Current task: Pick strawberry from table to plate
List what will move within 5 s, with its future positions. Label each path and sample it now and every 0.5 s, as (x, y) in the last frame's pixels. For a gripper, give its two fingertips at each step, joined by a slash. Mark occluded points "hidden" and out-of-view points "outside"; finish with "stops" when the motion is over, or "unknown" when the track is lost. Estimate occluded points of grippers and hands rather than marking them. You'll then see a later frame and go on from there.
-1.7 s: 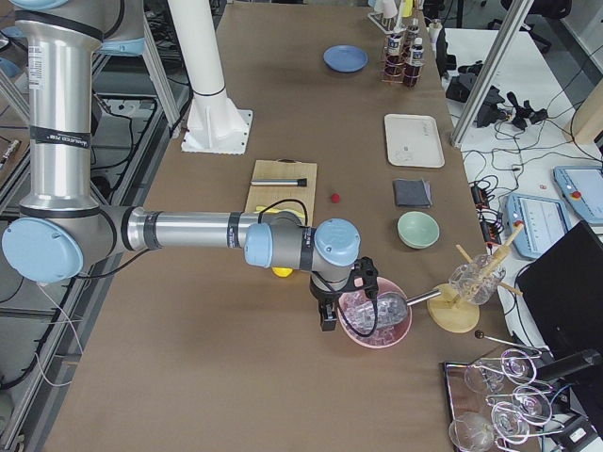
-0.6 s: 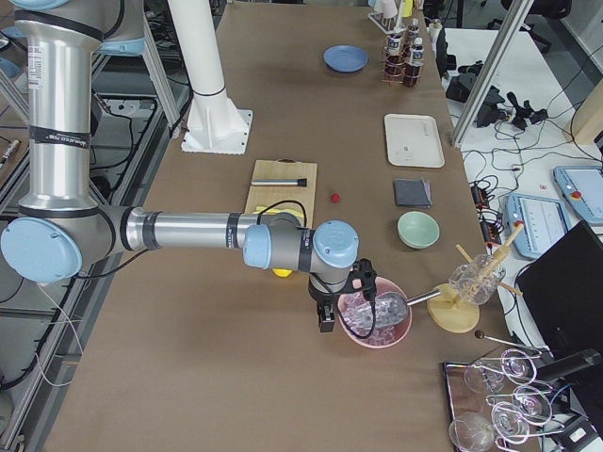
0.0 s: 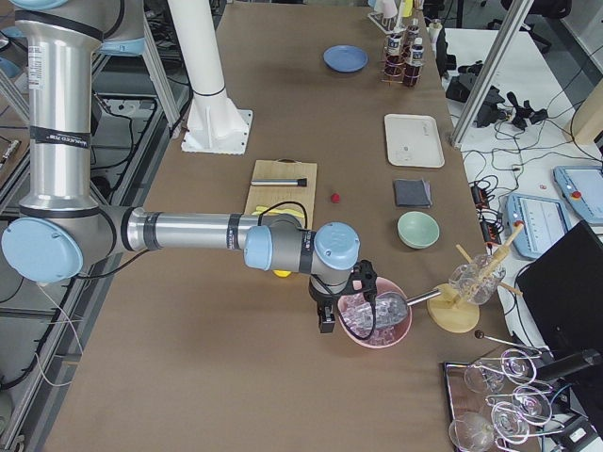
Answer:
blue plate: (345, 58) (345, 58) (345, 58) (345, 58) (345, 58) (345, 58) (345, 59) (345, 61) (348, 63) (349, 68) (341, 93)
robot's left gripper: outside outside outside (358, 1)/(356, 5) (356, 23)/(354, 30) (354, 35)/(352, 43) (351, 43)/(347, 50) (348, 50)/(347, 51) (350, 49)/(350, 49) (347, 57)/(347, 57) (340, 89)/(340, 89)
robot's right gripper: (319, 291)/(323, 324) (319, 290)/(323, 324) (321, 283)/(325, 317) (336, 250)/(346, 280) (347, 223)/(355, 249) (350, 211)/(356, 234) (349, 209)/(355, 233) (349, 209)/(355, 232) (349, 209)/(355, 232) (350, 206)/(357, 229) (354, 202)/(361, 225)

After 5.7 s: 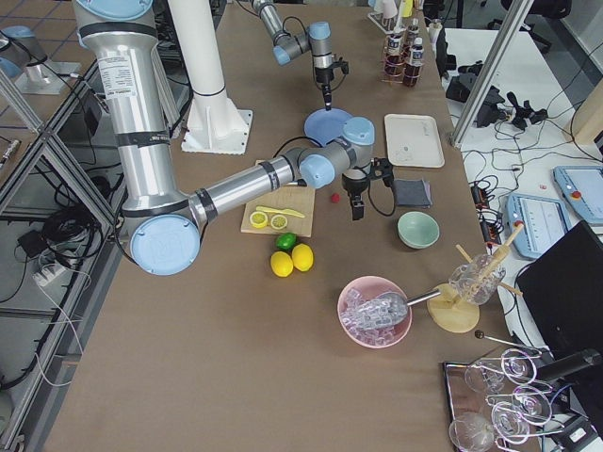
robot's left gripper: (327, 110)/(327, 111) (329, 104)/(330, 108) (330, 95)/(332, 101) (331, 94)/(333, 100) (331, 93)/(333, 99) (332, 93)/(334, 99) (334, 91)/(335, 98) (340, 77)/(340, 83) (351, 36)/(349, 43) outside/(352, 4) outside
robot's right gripper: (351, 197)/(356, 219) (350, 189)/(356, 210) (345, 186)/(349, 205) (339, 192)/(341, 210) (336, 191)/(337, 208) (337, 193)/(336, 204) (338, 172)/(338, 179) (339, 140)/(337, 146) (336, 125)/(335, 131) (334, 127)/(333, 132) (332, 130)/(331, 135)

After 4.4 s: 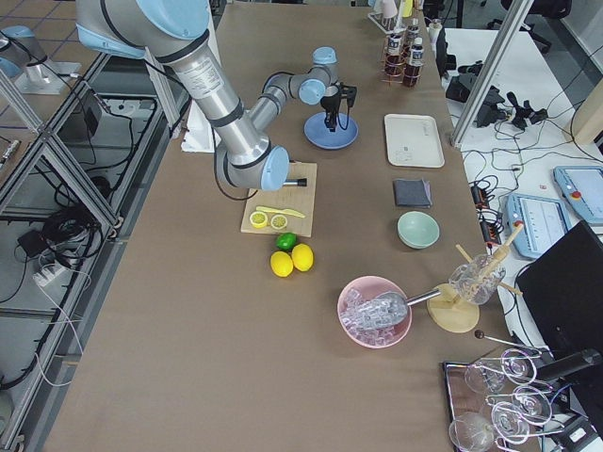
robot's left gripper: outside/(352, 7) outside outside outside outside outside outside stops
robot's right gripper: (334, 126)/(333, 132) (333, 129)/(332, 135) (330, 131)/(329, 136) (330, 127)/(328, 136) (346, 116)/(343, 132) (369, 134)/(369, 151) (376, 180)/(382, 200) (368, 244)/(379, 269) (348, 301)/(358, 333) (341, 310)/(350, 343) (341, 304)/(349, 337)

